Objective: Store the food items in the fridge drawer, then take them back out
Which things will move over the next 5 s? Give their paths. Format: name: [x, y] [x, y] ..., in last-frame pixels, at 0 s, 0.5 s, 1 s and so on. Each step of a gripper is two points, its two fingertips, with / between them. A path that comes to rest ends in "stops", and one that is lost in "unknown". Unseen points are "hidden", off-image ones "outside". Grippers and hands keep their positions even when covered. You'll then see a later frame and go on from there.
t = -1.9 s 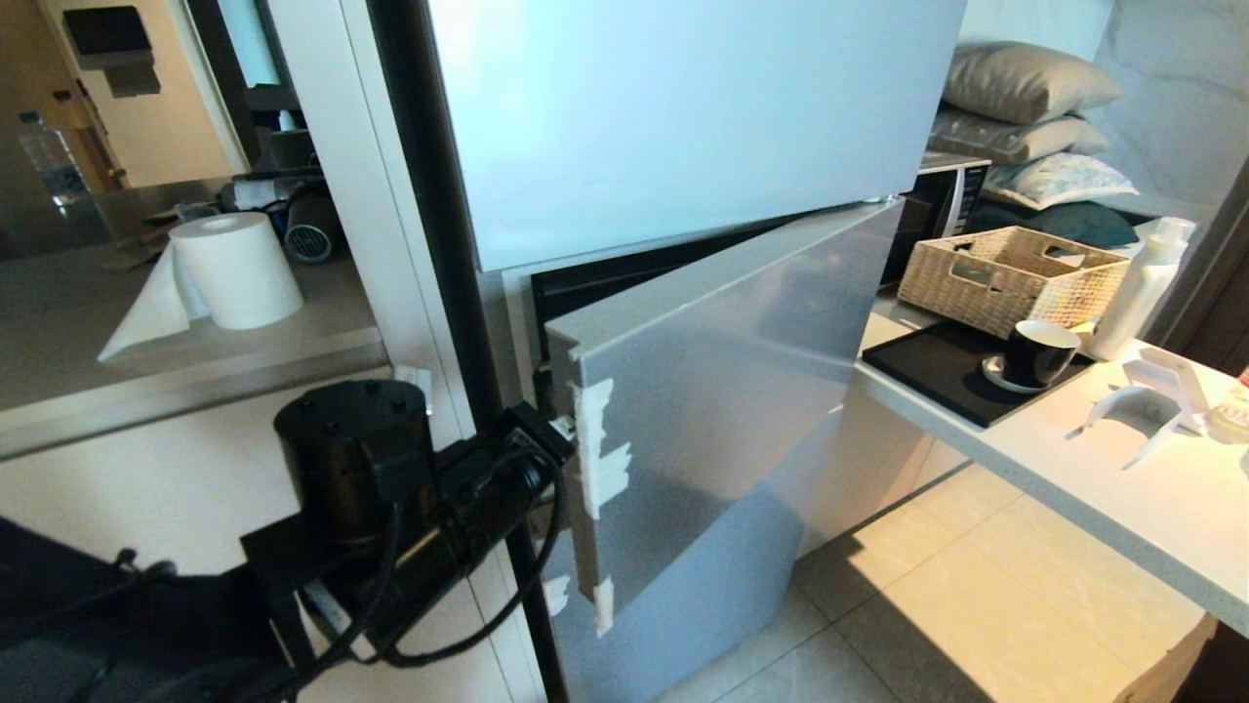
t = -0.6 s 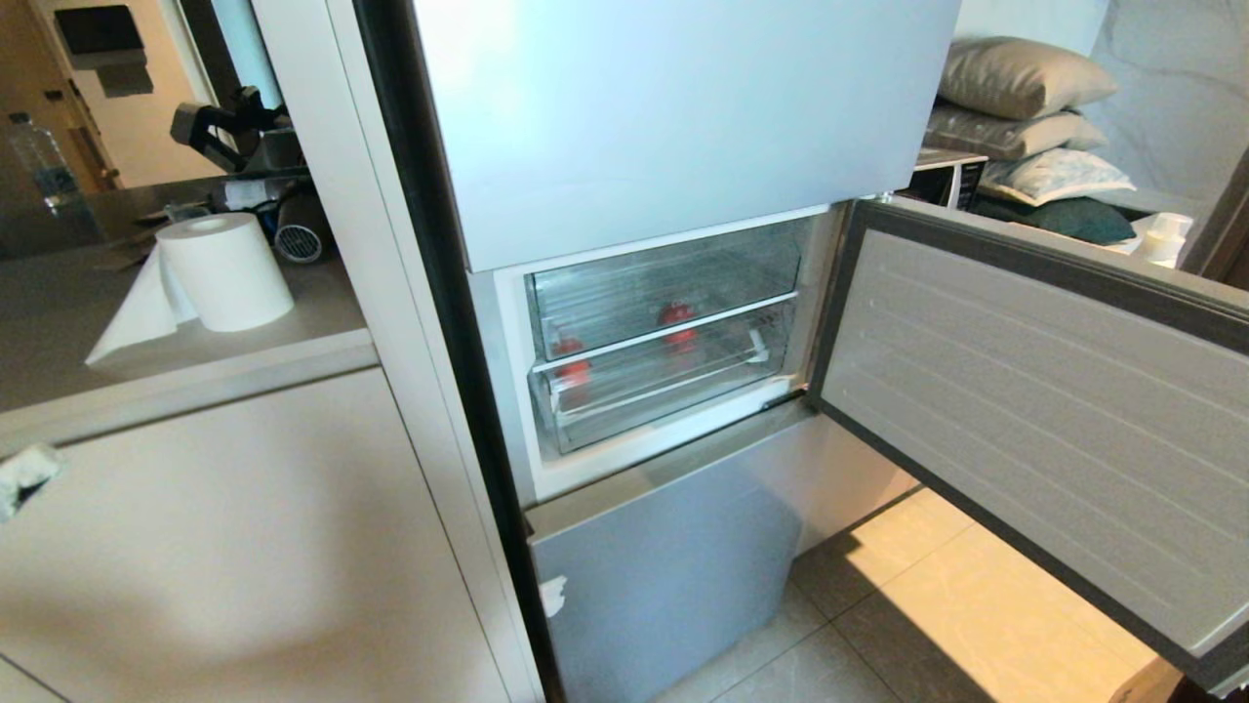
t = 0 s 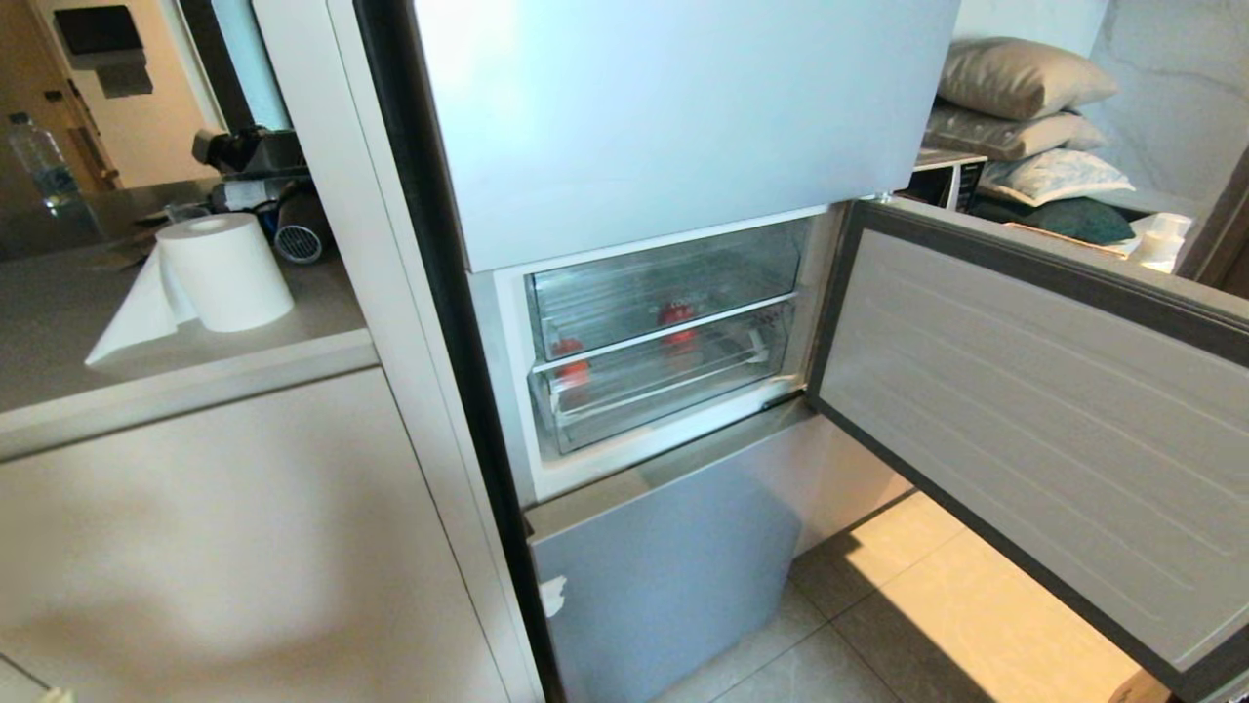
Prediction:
silver fridge door: [1044, 432] [1044, 440] [1044, 449] [1044, 451] [1044, 451] [1044, 445] [1044, 416] [1044, 416] [1044, 416] [1044, 416] [1098, 421]
clear plastic fridge drawer: [667, 373] [667, 373] [667, 373] [667, 373] [667, 373] [667, 373] [667, 373] [667, 373] [667, 373] [667, 373] [753, 379]
orange fruit: [570, 363] [570, 363] [570, 363] [570, 363] [570, 363] [570, 363] [570, 363] [570, 363] [570, 363] [570, 363] [647, 362]
red fruit: [677, 324] [677, 324] [677, 324] [677, 324] [677, 324] [677, 324] [677, 324] [677, 324] [677, 324] [677, 324] [759, 333]
robot's left gripper: [19, 685]/[26, 684] outside outside outside stops

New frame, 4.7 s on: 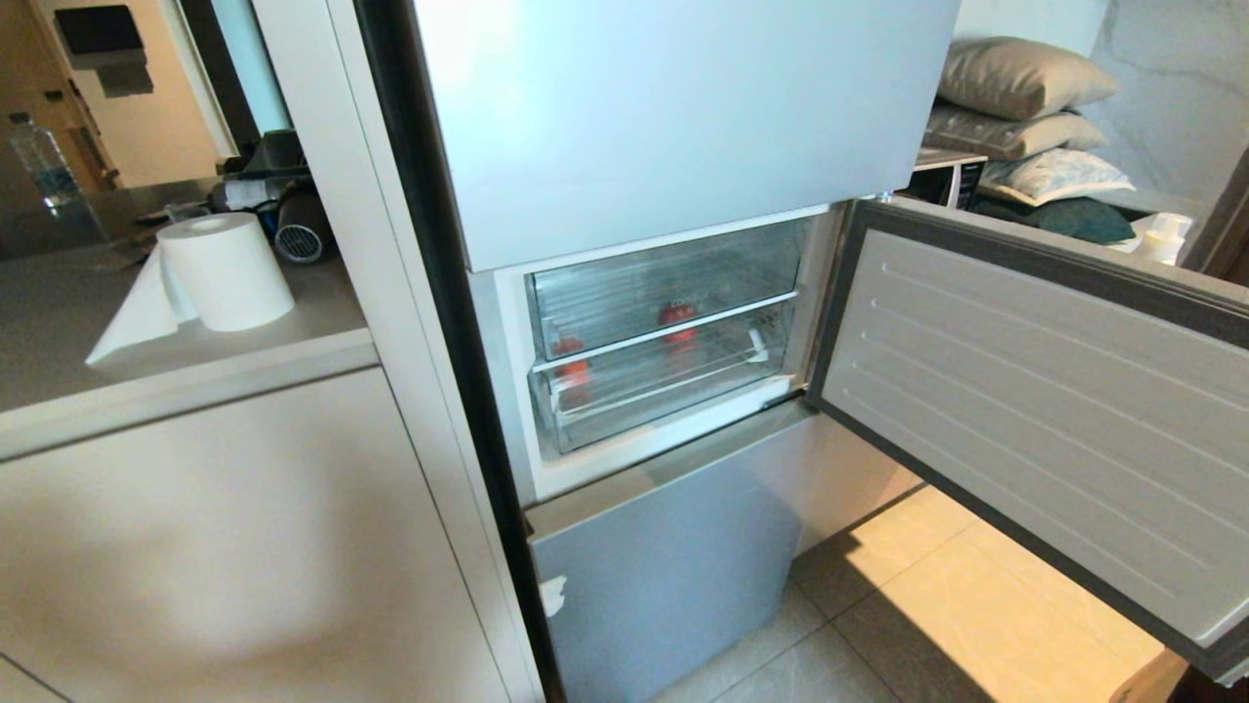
silver fridge door: [1044, 416] [1125, 424] [1184, 446] [1203, 448] [1208, 432] stops
clear plastic fridge drawer: [667, 373] [795, 382] [904, 394] [944, 388] [951, 368] stops
orange fruit: [570, 363] [686, 362] [780, 366] [813, 357] [818, 338] stops
red fruit: [677, 324] [800, 337] [904, 351] [943, 346] [950, 328] stops
robot's right gripper: outside outside outside outside outside outside [1152, 555]/[1211, 544] [927, 436]/[995, 429] [840, 405]/[914, 398] [798, 384]/[873, 379] [787, 357]/[862, 356]

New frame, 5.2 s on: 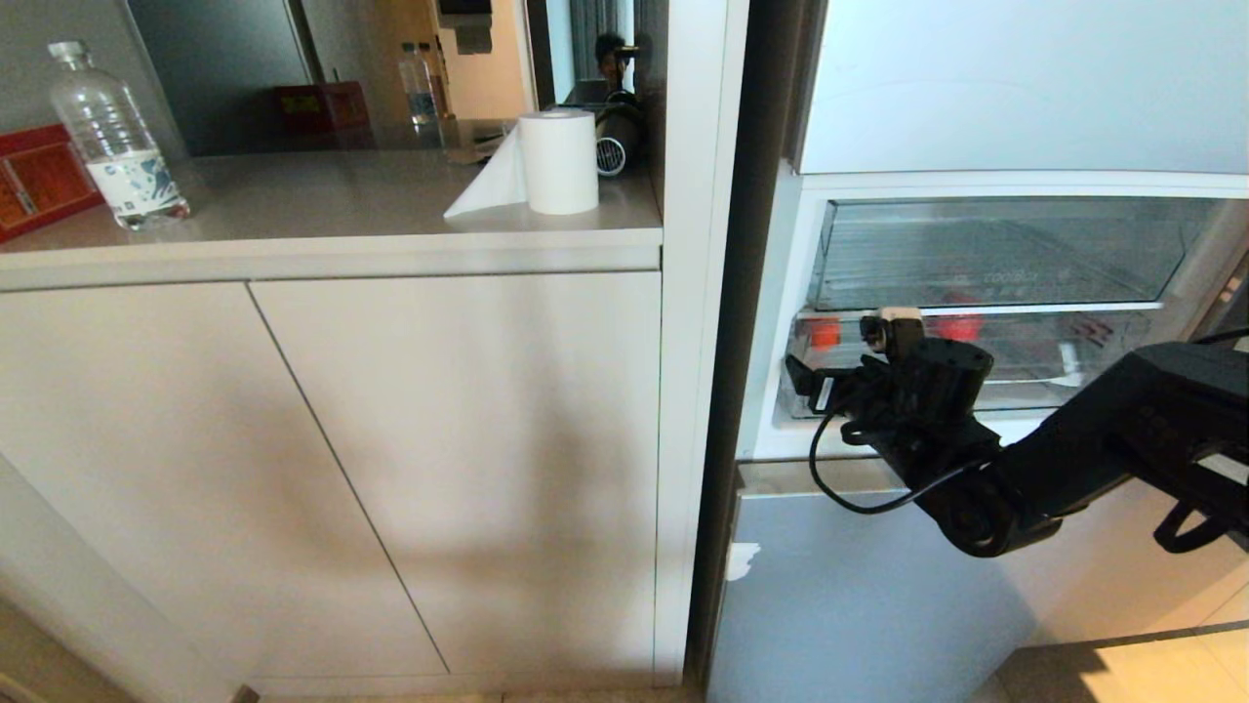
clear plastic fridge drawer: [954, 359] [954, 359] [954, 359] [962, 365] [981, 381] [994, 395] [1001, 404] [1001, 404] [1003, 406] [1014, 421] [1032, 447]
orange fruit: [820, 330] [820, 330] [820, 330] [824, 337] [838, 358] [850, 373] [857, 383] [857, 383] [859, 384] [873, 401] [893, 428]
red fruit: [952, 320] [952, 320] [952, 320] [962, 327] [988, 345] [1006, 359] [1017, 367] [1017, 367] [1019, 369] [1040, 387] [1073, 413]
robot's right gripper: [782, 354]/[856, 352] [771, 349]/[844, 349] [767, 351]/[793, 350] [785, 365]/[788, 365] [826, 408]/[828, 408] [859, 439]/[915, 437] [954, 365]/[1044, 377] [916, 354]/[1019, 359] [904, 365]/[998, 358] [899, 412]/[988, 413] [920, 412]/[1012, 417]

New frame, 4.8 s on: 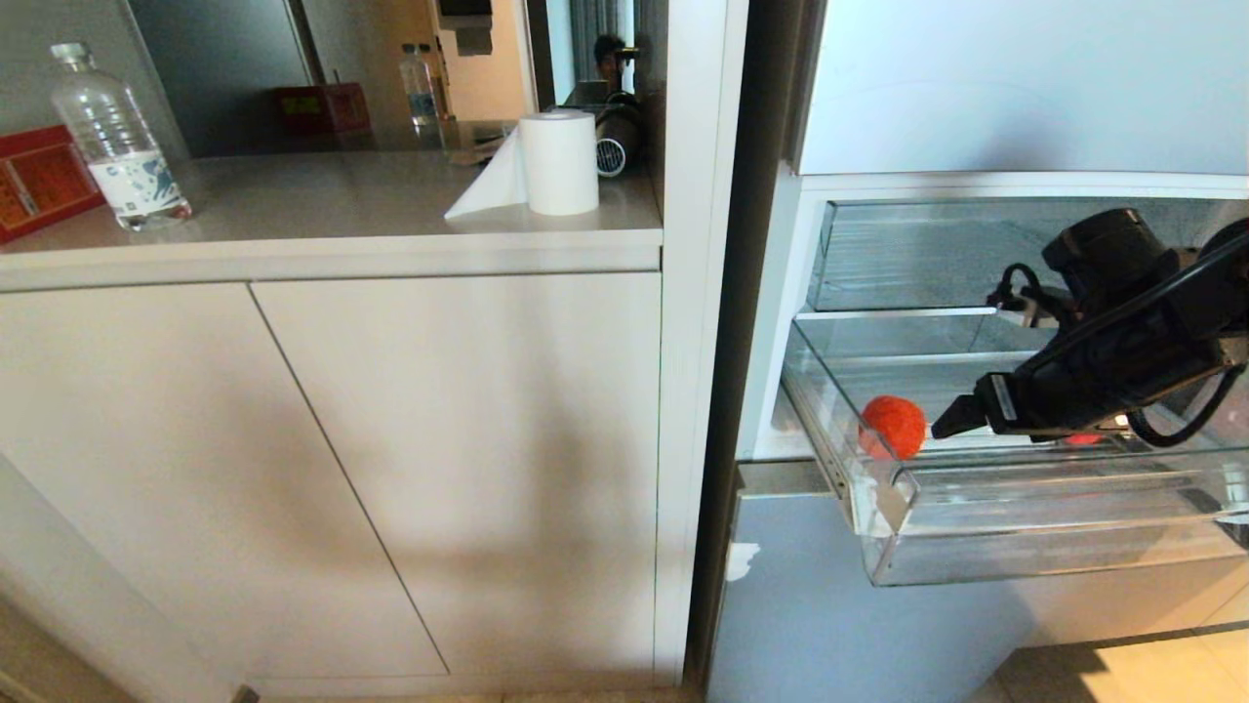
clear plastic fridge drawer: [1030, 445] [1034, 449] [1034, 449] [1034, 449] [1034, 449] [1034, 449] [1034, 449] [1034, 449] [1034, 449] [1034, 449] [1005, 443]
orange fruit: [892, 428] [894, 430] [894, 430] [894, 430] [904, 426] [973, 390] [1162, 364] hidden hidden hidden hidden
red fruit: [1071, 412] [1075, 414] [1075, 414] [1075, 414] [1075, 414] [1075, 414] [1075, 414] [1072, 414] [1071, 414] [1071, 414] [1042, 406]
robot's right gripper: [924, 425]/[1017, 428] [891, 409]/[977, 415] [854, 418]/[935, 424] [846, 422]/[916, 428] [866, 420]/[908, 423] [923, 383]/[971, 388] [1097, 350]/[1159, 357] outside outside outside outside

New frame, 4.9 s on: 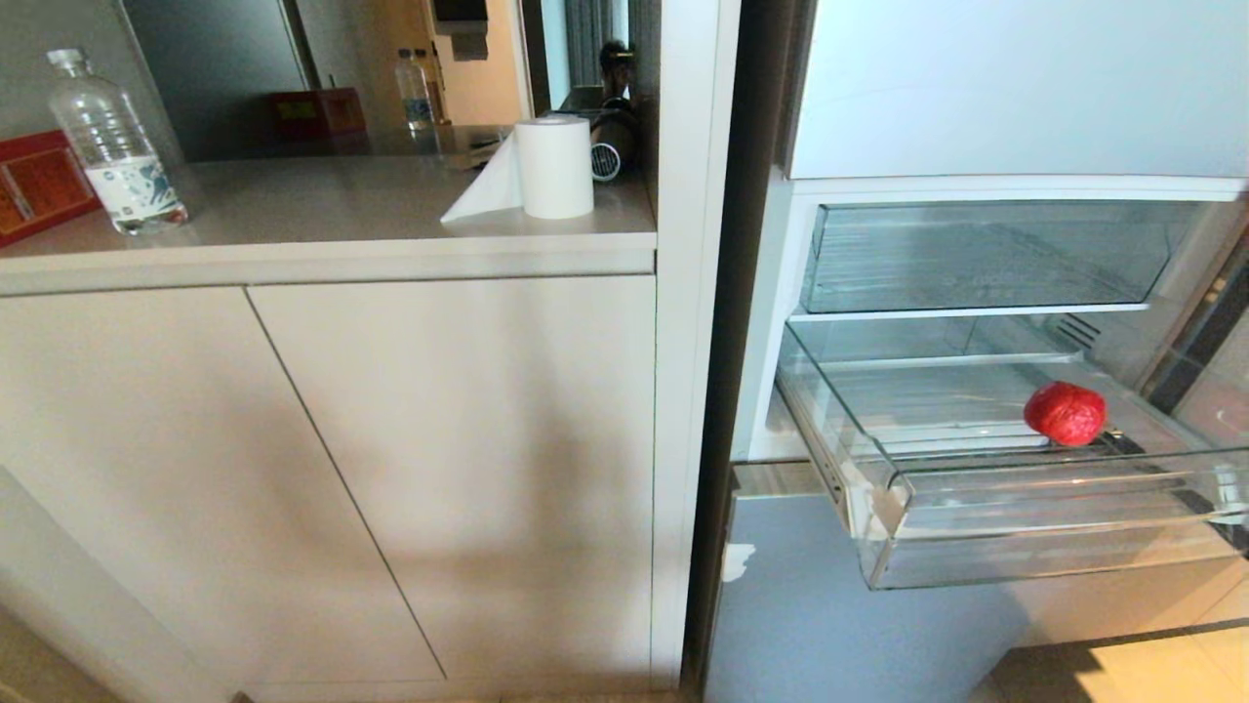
silver fridge door: [1218, 422] [1144, 358] [1034, 342] [969, 325] [956, 322] stops
clear plastic fridge drawer: [1027, 447] [864, 415] [675, 398] [597, 402] [582, 402] stops
red fruit: [1064, 412] [902, 371] [732, 348] [659, 346] [644, 346] stops

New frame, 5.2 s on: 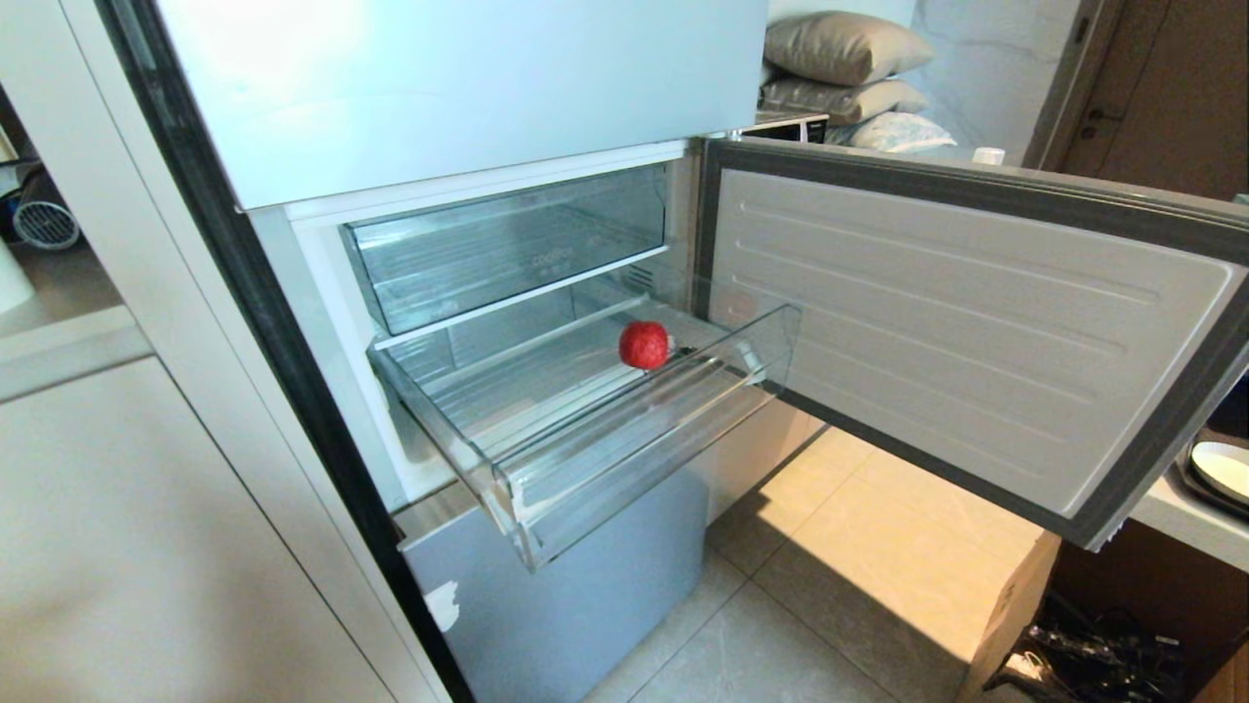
silver fridge door: [956, 322] [956, 322] [956, 322] [956, 322] [956, 322] [1029, 341] [1122, 355] [1135, 391] [1128, 434] [1124, 447] [1124, 447]
clear plastic fridge drawer: [582, 402] [582, 402] [582, 402] [582, 402] [582, 402] [669, 401] [820, 408] [848, 433] [841, 459] [837, 469] [837, 469]
red fruit: [644, 346] [644, 346] [644, 346] [644, 346] [644, 346] [726, 349] [863, 365] [889, 388] [880, 416] stops

